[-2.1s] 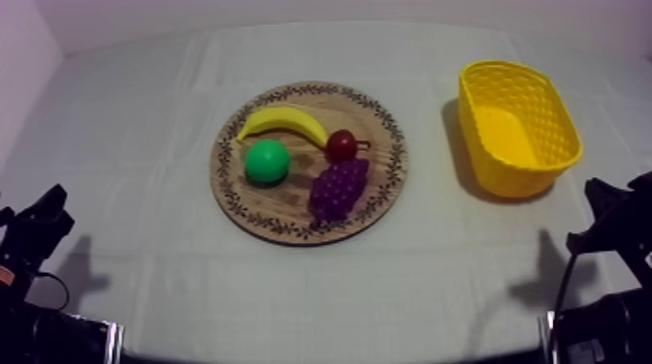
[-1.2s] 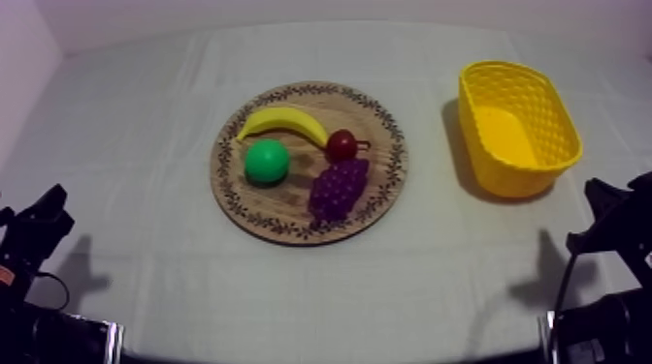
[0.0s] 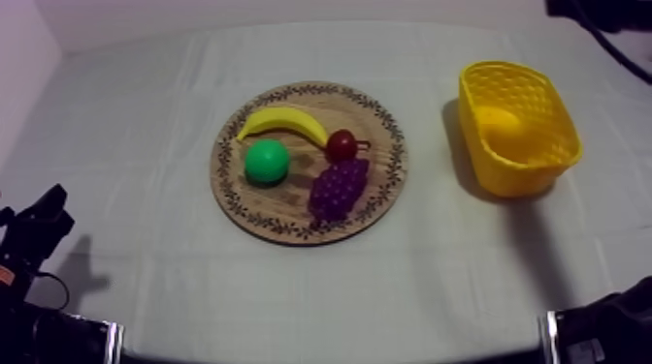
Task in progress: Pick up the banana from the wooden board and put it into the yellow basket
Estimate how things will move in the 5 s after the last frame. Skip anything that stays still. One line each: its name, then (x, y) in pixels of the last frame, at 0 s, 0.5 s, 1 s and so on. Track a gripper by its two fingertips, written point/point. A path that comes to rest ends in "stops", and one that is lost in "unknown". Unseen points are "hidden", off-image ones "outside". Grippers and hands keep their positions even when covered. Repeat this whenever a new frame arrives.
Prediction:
robot's right gripper: (559, 6)/(563, 6) outside (350, 16)/(351, 10) (327, 66)/(328, 57) (301, 63)/(303, 52) (294, 75)/(297, 60) (299, 94)/(303, 69) (298, 108)/(309, 46) (298, 116)/(308, 56) (288, 137)/(298, 80) (290, 142)/(301, 89)

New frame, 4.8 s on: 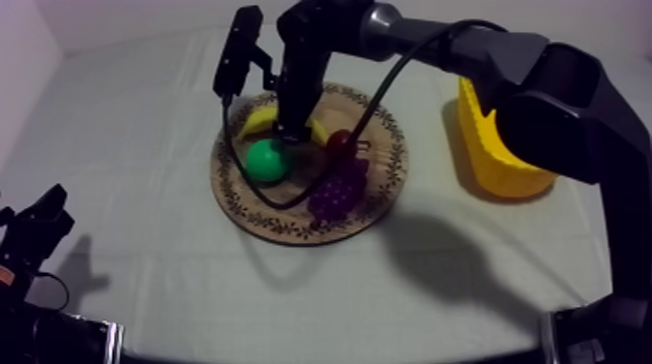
yellow banana: (284, 120) (284, 120) (284, 120) (285, 120) (288, 110) (314, 52) (421, 4) (527, 11) (531, 54) (535, 98) (533, 123)
robot's right gripper: (288, 144)/(298, 89) (293, 142)/(304, 91) (290, 145)/(301, 96) (286, 137)/(291, 113) (293, 126)/(299, 107) (301, 61)/(313, 42) outside outside (527, 70)/(550, 70) (530, 124)/(553, 127) (520, 118)/(543, 122)

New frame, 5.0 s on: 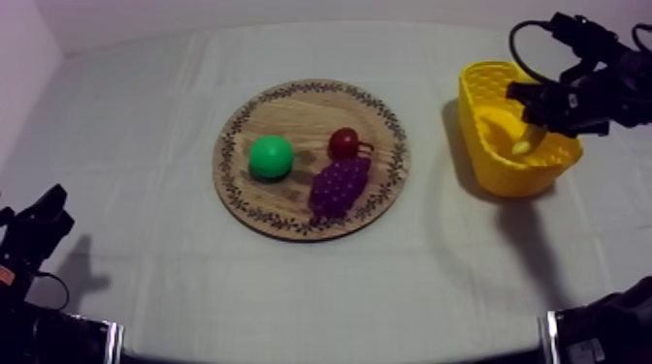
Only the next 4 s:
yellow banana: (533, 123) (523, 129) (519, 134) stops
robot's right gripper: (520, 118)/(543, 122) (513, 126)/(536, 132) (510, 128)/(539, 136) (519, 115)/(524, 115) (545, 88)/(546, 88) (580, 159)/(581, 159) (590, 192)/(590, 192) (596, 187)/(596, 187) (597, 185)/(598, 185)

